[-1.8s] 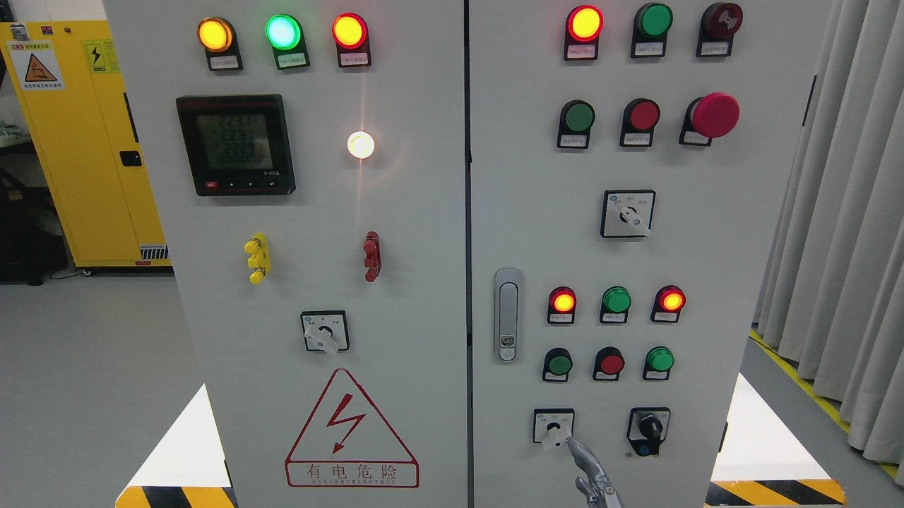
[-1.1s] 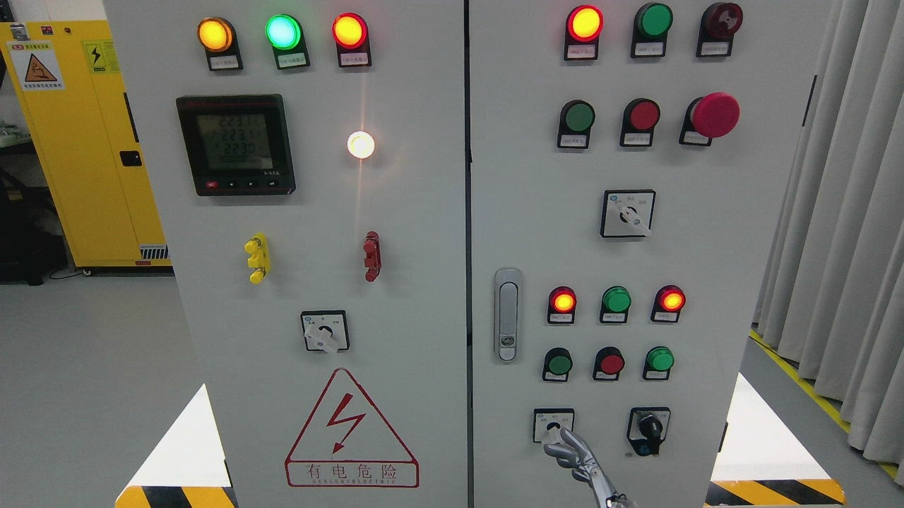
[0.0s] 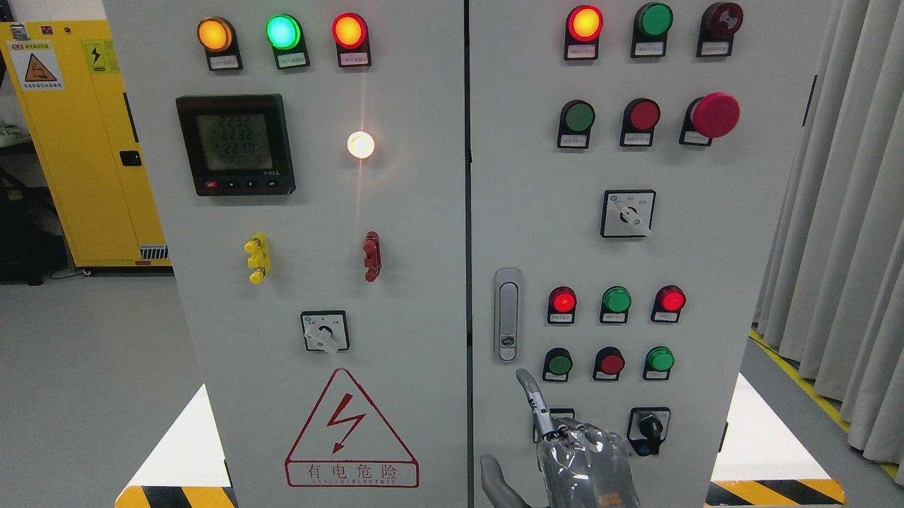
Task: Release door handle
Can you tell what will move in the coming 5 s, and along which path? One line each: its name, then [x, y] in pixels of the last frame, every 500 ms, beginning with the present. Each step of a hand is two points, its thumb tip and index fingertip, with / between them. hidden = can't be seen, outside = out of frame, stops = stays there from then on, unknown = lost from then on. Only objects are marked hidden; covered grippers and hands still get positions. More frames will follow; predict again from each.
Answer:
robot hand: [487, 459]/[520, 371] [484, 440]/[512, 357] [482, 427]/[508, 346] [483, 419]/[507, 340] [484, 418]/[507, 340] [482, 420]/[507, 340] [482, 422]/[507, 341] [482, 424]/[506, 342] [482, 426]/[506, 344] [481, 430]/[505, 347] [480, 433]/[504, 350]

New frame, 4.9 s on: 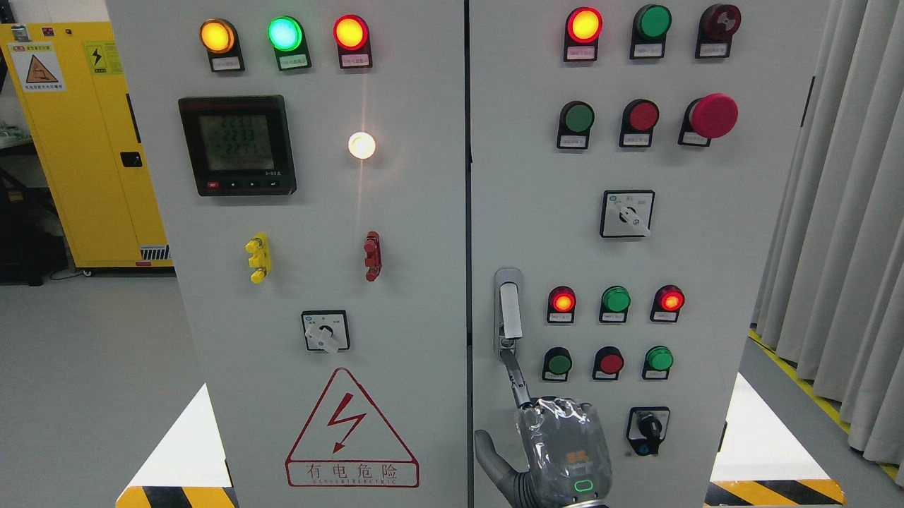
robot hand: [480, 433]/[504, 350] [480, 431]/[505, 348] [482, 426]/[507, 344] [486, 419]/[513, 368] [490, 412]/[521, 399] [492, 387]/[531, 389] [493, 363]/[541, 378] [492, 345]/[538, 362] [493, 336]/[537, 353] [496, 332]/[537, 350] [498, 330]/[537, 351]

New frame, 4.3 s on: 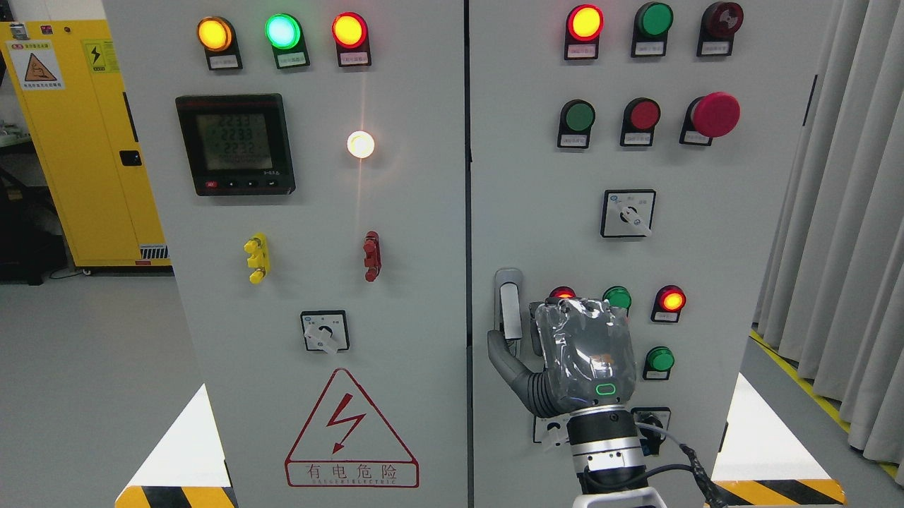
robot hand: [494, 333]/[537, 350] [497, 331]/[537, 351] [500, 328]/[538, 352] [503, 326]/[538, 353] [504, 326]/[540, 353] [506, 327]/[542, 353] [507, 327]/[545, 353] [510, 327]/[548, 353] [513, 327]/[551, 352] stops

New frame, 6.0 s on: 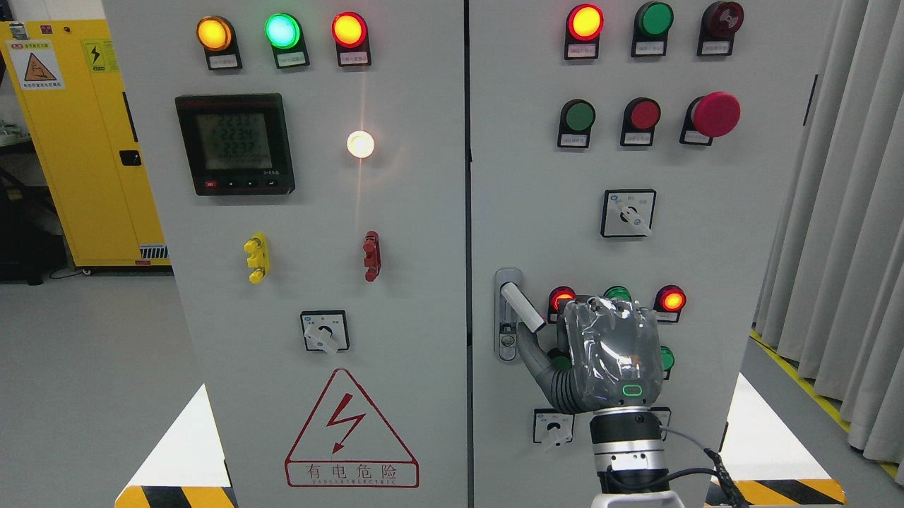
robot hand: [521, 325]/[561, 347] [524, 324]/[562, 346] [526, 323]/[563, 346] [529, 321]/[565, 345] [531, 319]/[566, 344] [533, 317]/[567, 343] stops

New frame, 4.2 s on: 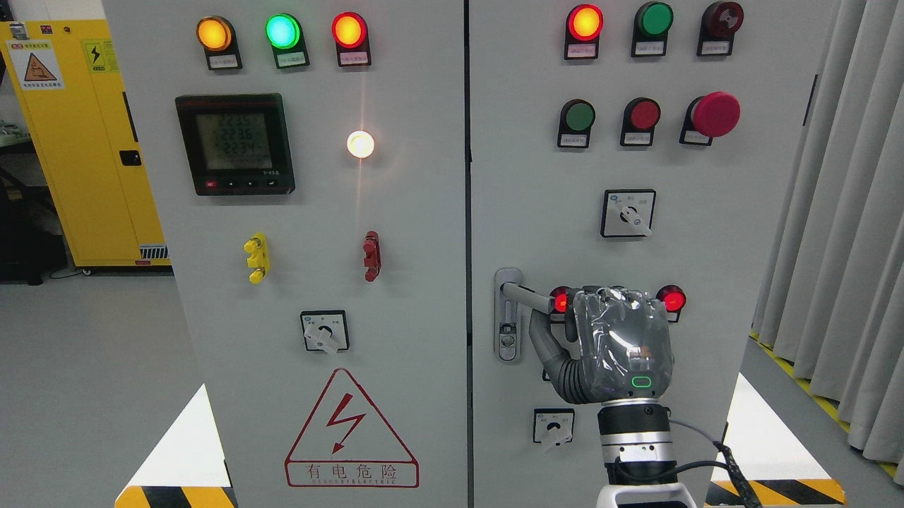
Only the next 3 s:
robot hand: [537, 312]/[571, 337] [537, 314]/[571, 341] [538, 316]/[572, 344] [559, 339]/[587, 353] [577, 359]/[602, 351] [586, 367]/[618, 311] [593, 375]/[637, 291]

